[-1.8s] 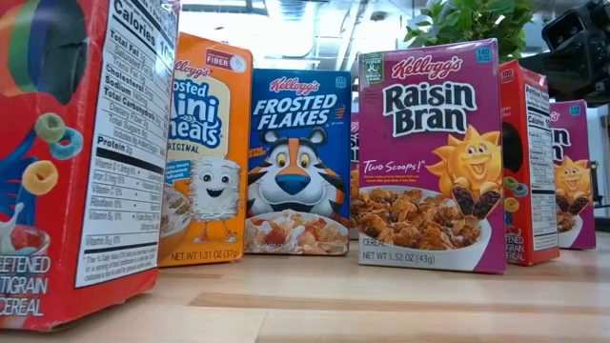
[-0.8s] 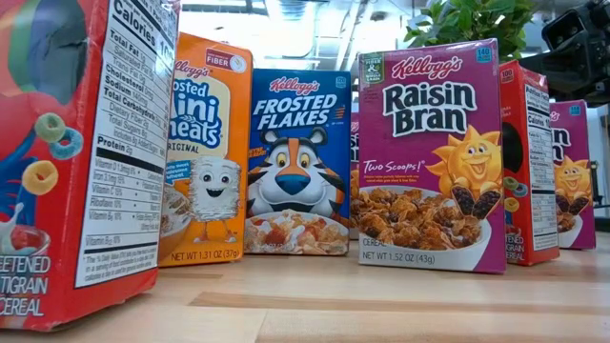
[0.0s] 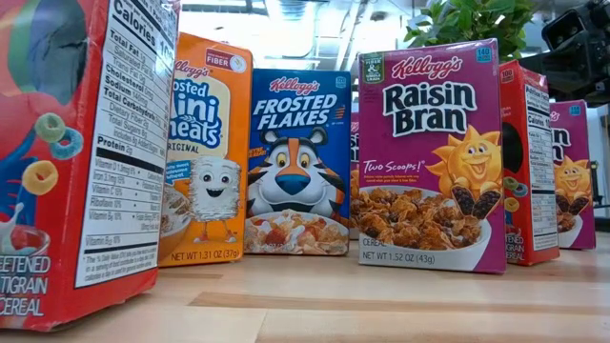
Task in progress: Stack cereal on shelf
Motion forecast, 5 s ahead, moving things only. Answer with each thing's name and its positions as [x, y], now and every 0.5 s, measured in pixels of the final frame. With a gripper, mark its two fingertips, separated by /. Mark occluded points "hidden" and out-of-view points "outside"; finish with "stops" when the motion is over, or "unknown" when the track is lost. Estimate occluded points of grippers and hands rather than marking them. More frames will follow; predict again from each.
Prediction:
purple Raisin Bran box: [549, 175] [549, 175] [549, 175] [549, 175] [549, 175] [549, 175] [549, 175] [549, 175] [549, 175] [548, 174] [525, 152]
robot's left gripper: [160, 90]/[160, 90] [160, 97]/[160, 97] [160, 97]/[160, 97] [161, 93]/[161, 92] [163, 50]/[162, 29] [161, 36]/outside [162, 34]/outside [164, 44]/[158, 1] [165, 49]/[159, 6] stops
robot's right gripper: [503, 72]/[488, 82] [498, 74]/[484, 82] [496, 69]/[484, 82] [493, 63]/[482, 83] outside outside [520, 10]/[505, 41] [550, 50]/[528, 87] [522, 96]/[505, 125] [540, 146]/[521, 159] [545, 135]/[529, 147]

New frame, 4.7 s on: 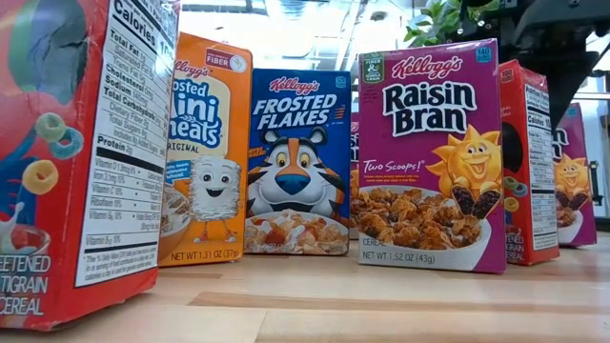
purple Raisin Bran box: [547, 173] [510, 137] [417, 118] hidden hidden hidden hidden hidden hidden hidden hidden
robot's left gripper: [165, 52]/[160, 9] [165, 52]/[160, 10] [165, 53]/[161, 11] [166, 58]/[162, 16] [166, 64]/[163, 23] stops
robot's right gripper: [541, 146]/[524, 158] [506, 103]/[494, 117] [394, 64]/[391, 73] [323, 98]/[321, 100] [290, 127]/[287, 128] [282, 139]/[280, 139] [277, 138]/[276, 137] [274, 130]/[274, 129] [271, 123]/[271, 124] [270, 124]/[271, 127] [272, 119]/[273, 121]

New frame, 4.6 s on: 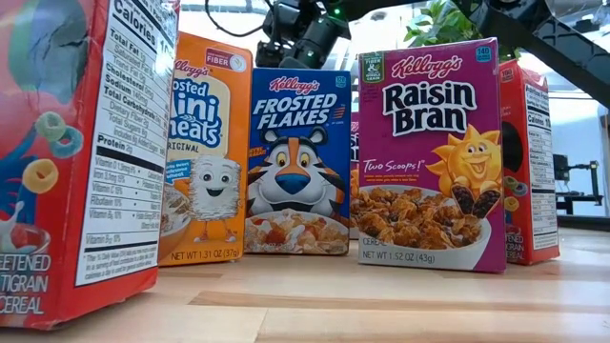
robot's left gripper: [166, 66]/[164, 25] [166, 66]/[164, 25] [166, 67]/[164, 26] [166, 72]/[165, 31] [165, 80]/[166, 40] [165, 83]/[166, 43] [164, 86]/[167, 47] [163, 90]/[167, 52] stops
robot's right gripper: [271, 124]/[271, 128] [276, 100]/[278, 102] [313, 57]/[313, 61] [299, 105]/[299, 105] [277, 155]/[277, 155] [265, 157]/[265, 157] [264, 151]/[265, 151] [263, 157]/[264, 157] [268, 172]/[269, 172] [268, 167]/[269, 167] [268, 164]/[269, 164]

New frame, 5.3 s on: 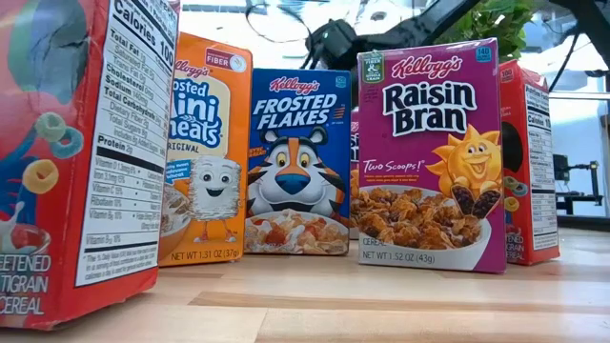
robot's left gripper: [167, 63]/[163, 23] outside [243, 53]/[252, 43] [268, 109]/[275, 105] [264, 117]/[271, 112] [263, 129]/[267, 127] [262, 128]/[266, 127] [259, 128]/[261, 128] [254, 131]/[253, 132] [250, 132]/[246, 134] [249, 132]/[245, 134]
robot's right gripper: [269, 149]/[271, 150] [303, 111]/[306, 114] [321, 110]/[328, 119] [337, 123]/[341, 130] [338, 126]/[342, 131] [334, 124]/[339, 129] [334, 124]/[339, 129] [329, 120]/[334, 125] stops

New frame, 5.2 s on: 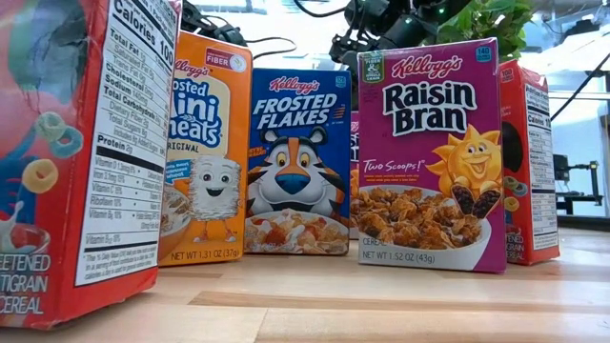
robot's left gripper: [250, 132]/[245, 134] [256, 118]/[252, 121] [267, 51]/[264, 47] outside outside outside outside outside outside outside outside
robot's right gripper: [326, 118]/[332, 123] [325, 116]/[331, 122] [357, 68]/[349, 81] [341, 50]/[337, 71] [333, 100]/[335, 115] [333, 125]/[336, 134] [341, 111]/[344, 123] [351, 111]/[355, 137] [353, 128]/[356, 143] [348, 137]/[351, 146] [296, 86]/[300, 93]

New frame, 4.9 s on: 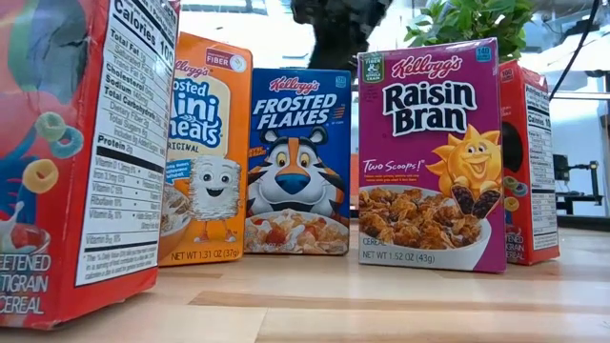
robot's right gripper: [302, 90]/[306, 99] [285, 83]/[288, 87] [256, 110]/[259, 111] [257, 127]/[258, 127] [253, 124]/[255, 124] [253, 140]/[255, 140] [257, 144]/[260, 142] [261, 127]/[265, 125] [279, 88]/[284, 90] [287, 139]/[288, 140] [264, 138]/[264, 138]

